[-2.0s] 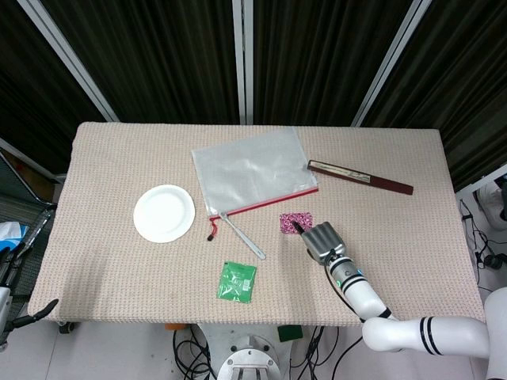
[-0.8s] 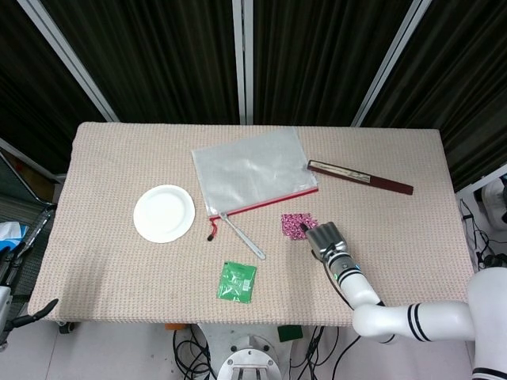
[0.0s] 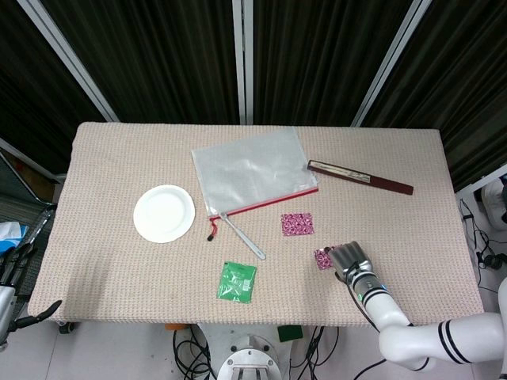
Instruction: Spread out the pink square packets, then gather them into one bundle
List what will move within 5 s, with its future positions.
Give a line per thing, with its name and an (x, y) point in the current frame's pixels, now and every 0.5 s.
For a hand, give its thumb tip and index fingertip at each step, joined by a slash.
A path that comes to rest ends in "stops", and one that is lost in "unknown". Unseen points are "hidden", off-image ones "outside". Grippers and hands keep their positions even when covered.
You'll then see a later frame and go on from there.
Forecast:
pink patterned packet: (297, 224) (297, 224) (297, 224) (297, 228) (297, 245) (299, 258) stops
right robot hand: (336, 274)/(326, 249) (323, 259)/(312, 230) (311, 250)/(303, 221) (307, 257)/(298, 227) (310, 272)/(299, 241) (312, 284)/(300, 253) (309, 274)/(296, 241) (319, 248)/(305, 204) (320, 235)/(311, 195) (303, 237)/(298, 205) (301, 236)/(297, 207)
left robot hand: (62, 301)/(32, 245) (61, 302)/(32, 245) (55, 300)/(21, 245) (52, 300)/(18, 245) (55, 301)/(21, 245) (57, 301)/(23, 246) (56, 301)/(22, 246) (57, 301)/(23, 246) (56, 302)/(22, 246) (53, 302)/(18, 246) (50, 302)/(16, 247)

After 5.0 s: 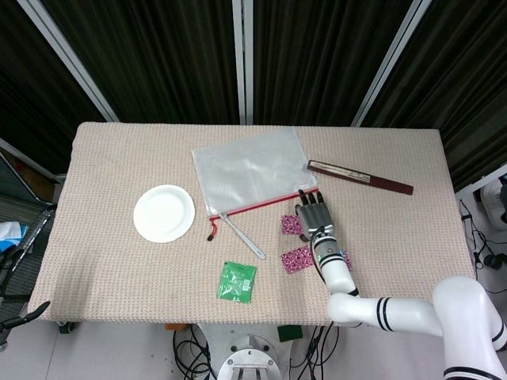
pink patterned packet: (297, 225) (299, 226) (325, 241) (334, 264) stops
right robot hand: (301, 236)/(297, 207) (303, 235)/(301, 206) (332, 250)/(325, 221) (341, 272)/(331, 244) (340, 274)/(331, 244) (340, 274)/(331, 243) (337, 274)/(326, 243) (315, 271)/(302, 240) (300, 273)/(286, 243) stops
left robot hand: (50, 302)/(16, 247) (53, 302)/(19, 246) (58, 302)/(25, 246) (59, 303)/(28, 247) (58, 303)/(26, 247) (56, 303)/(24, 247) (56, 303)/(23, 247) (55, 303)/(21, 247) stops

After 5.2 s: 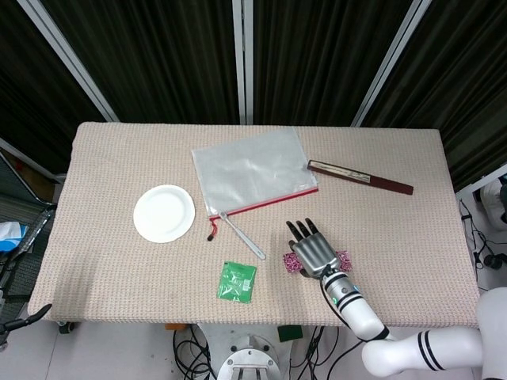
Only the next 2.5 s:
pink patterned packet: (300, 260) (324, 262) (332, 263) stops
right robot hand: (301, 271)/(291, 242) (326, 274)/(320, 243) (332, 275)/(327, 243) (331, 275)/(325, 243) (333, 274)/(325, 240) (369, 270)/(367, 226)

